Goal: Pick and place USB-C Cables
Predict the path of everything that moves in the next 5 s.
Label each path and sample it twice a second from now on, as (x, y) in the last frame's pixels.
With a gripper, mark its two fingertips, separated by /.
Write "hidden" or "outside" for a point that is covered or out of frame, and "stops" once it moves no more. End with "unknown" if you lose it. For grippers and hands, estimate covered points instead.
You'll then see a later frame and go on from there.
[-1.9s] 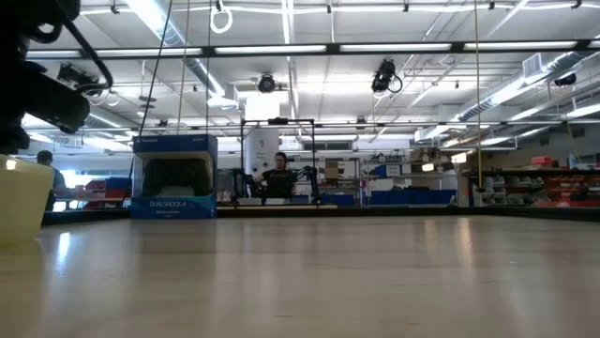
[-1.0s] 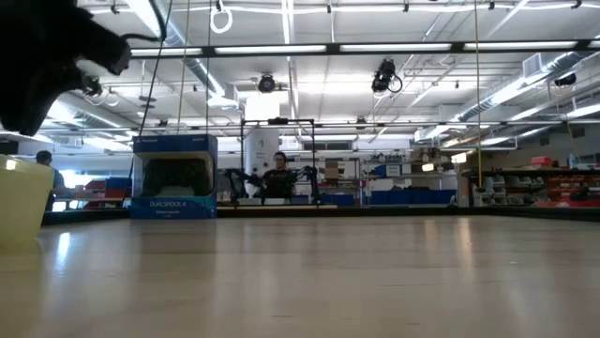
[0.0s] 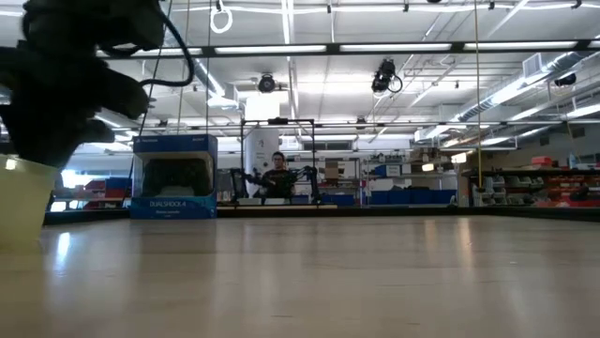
translucent yellow bin with cables: (22, 201) (130, 184) (238, 171) (266, 177) (276, 186) (286, 195) (292, 201) stops
robot's left gripper: (42, 188)/(35, 186) (122, 187)/(123, 186) (166, 178)/(168, 178) (178, 184)/(180, 183) (195, 173)/(210, 164) (233, 50)/(243, 30) outside outside outside outside outside
robot's right gripper: outside outside outside outside outside outside (362, 2)/(362, 12) outside outside (324, 62)/(322, 73) (329, 142)/(328, 147)

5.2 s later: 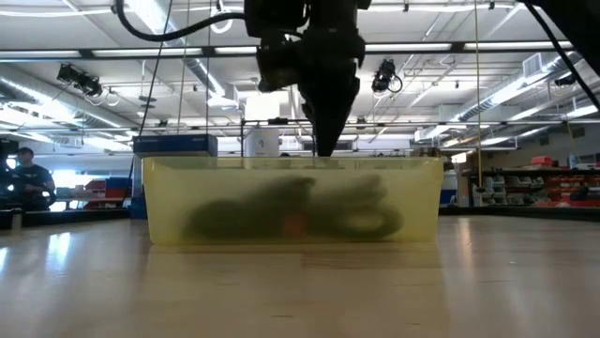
translucent yellow bin with cables: (292, 201) (292, 201) (292, 201) (293, 201) (293, 201) (302, 200) (308, 200) stops
robot's right gripper: (325, 158)/(325, 161) (315, 166)/(316, 168) (299, 163)/(299, 166) (312, 186)/(312, 187) (323, 196)/(323, 197) (333, 198)/(333, 198) (338, 198)/(338, 198) (336, 198)/(336, 198) (333, 198)/(333, 198) (330, 192)/(330, 192) (303, 121)/(304, 126)

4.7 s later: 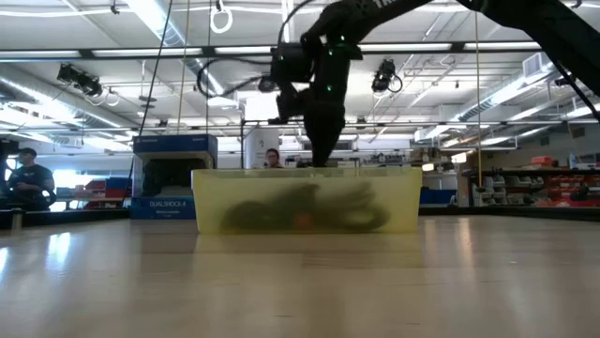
robot's left gripper: outside outside outside outside outside (175, 25)/(175, 25) (178, 75)/(178, 75) (176, 105)/(176, 105) stops
robot's right gripper: (316, 174)/(317, 174) (311, 88)/(313, 94) (353, 30)/(353, 34) (397, 2)/(398, 2) (453, 18)/(453, 19) (452, 8)/(452, 8) (449, 53)/(449, 53) (451, 86)/(451, 86) (455, 82)/(455, 82) stops

